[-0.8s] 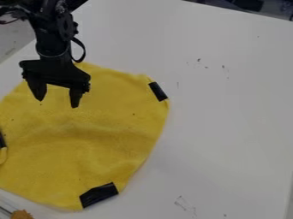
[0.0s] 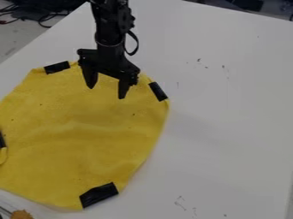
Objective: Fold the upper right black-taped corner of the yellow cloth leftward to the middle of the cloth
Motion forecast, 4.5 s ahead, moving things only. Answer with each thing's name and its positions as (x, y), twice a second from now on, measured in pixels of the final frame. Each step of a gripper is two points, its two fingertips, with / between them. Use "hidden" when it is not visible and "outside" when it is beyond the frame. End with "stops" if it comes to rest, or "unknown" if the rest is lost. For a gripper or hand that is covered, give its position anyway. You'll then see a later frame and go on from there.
yellow cloth with black-taped corners: (74, 130) (74, 130) (74, 130) (75, 130) (73, 130) (68, 132) (62, 135) (58, 137) stops
black robot gripper: (91, 89)/(121, 99) (121, 84)/(149, 95) (140, 82)/(166, 92) (143, 84)/(165, 91) (137, 89)/(147, 92) (110, 92)/(115, 93) (70, 93)/(76, 92) (41, 102)/(52, 99) (24, 113)/(48, 105) (11, 114)/(45, 110)

